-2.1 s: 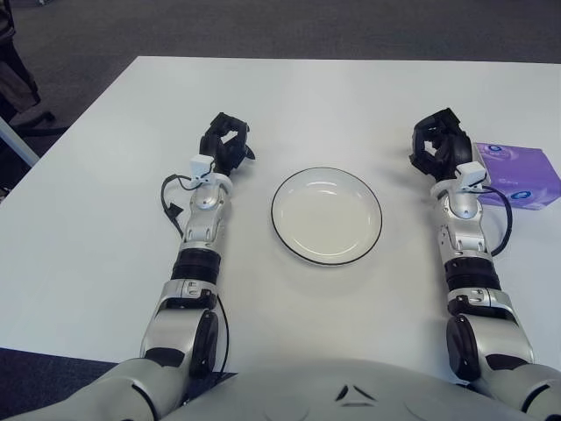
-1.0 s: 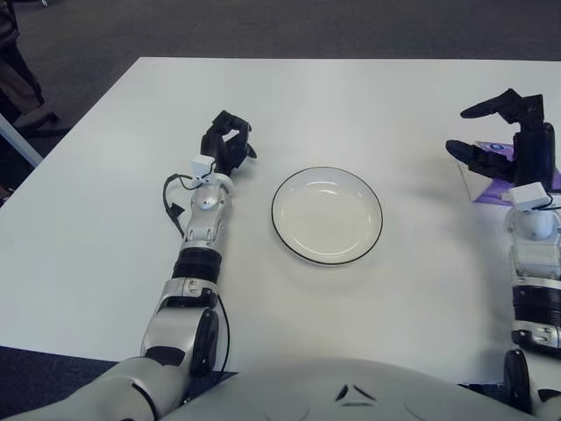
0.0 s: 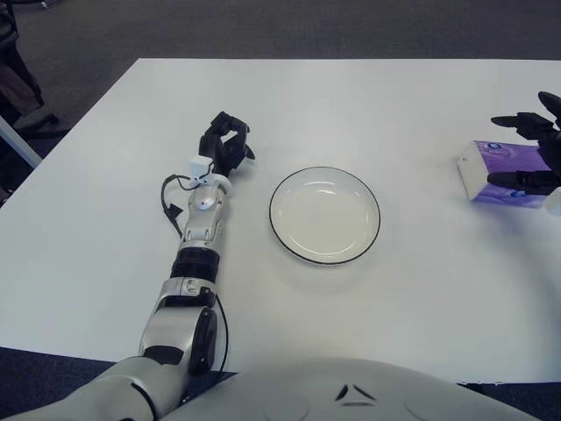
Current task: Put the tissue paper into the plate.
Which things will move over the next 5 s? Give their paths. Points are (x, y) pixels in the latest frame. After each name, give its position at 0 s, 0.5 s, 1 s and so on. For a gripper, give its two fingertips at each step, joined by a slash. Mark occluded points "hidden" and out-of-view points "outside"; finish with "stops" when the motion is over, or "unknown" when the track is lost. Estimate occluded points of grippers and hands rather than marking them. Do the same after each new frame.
purple tissue pack: (508, 174) (508, 174) (507, 174) (506, 167) (510, 159) (512, 156) (516, 158) (501, 154) (476, 127) (436, 114) (394, 111)
right gripper: (487, 178)/(491, 120) (490, 189)/(495, 126) (490, 192)/(495, 135) (484, 187)/(492, 135) (480, 180)/(496, 128) (475, 184)/(496, 126) (478, 180)/(499, 133) (472, 176)/(485, 132) (451, 152)/(462, 105) (417, 144)/(422, 92) (382, 146)/(380, 91)

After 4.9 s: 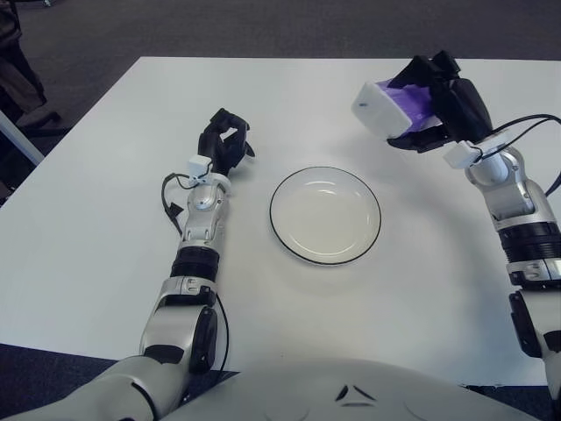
purple tissue pack: (401, 107) (364, 128) (342, 150) (334, 170) (337, 184) (339, 180) (338, 181) (337, 184) (339, 188) stops
right gripper: (387, 141)/(387, 86) (360, 166)/(349, 113) (347, 189)/(325, 142) (347, 207)/(316, 161) (353, 223)/(317, 179) (358, 221)/(318, 184) (360, 220)/(311, 181) (361, 220)/(299, 172) (366, 221)/(298, 161) (380, 215)/(314, 139) (394, 202)/(337, 118)

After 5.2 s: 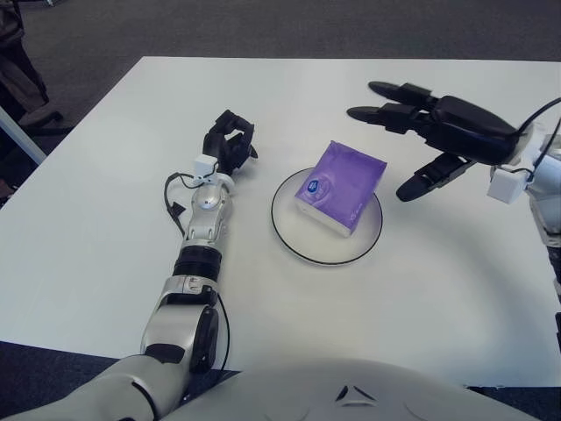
right gripper: (398, 196)/(347, 111) (406, 178)/(373, 94) (407, 158)/(409, 73) (414, 138)/(442, 74) (432, 128)/(440, 97) (434, 130)/(430, 124) (428, 139)/(425, 142) (420, 145)/(419, 148) (415, 148)/(417, 148) stops

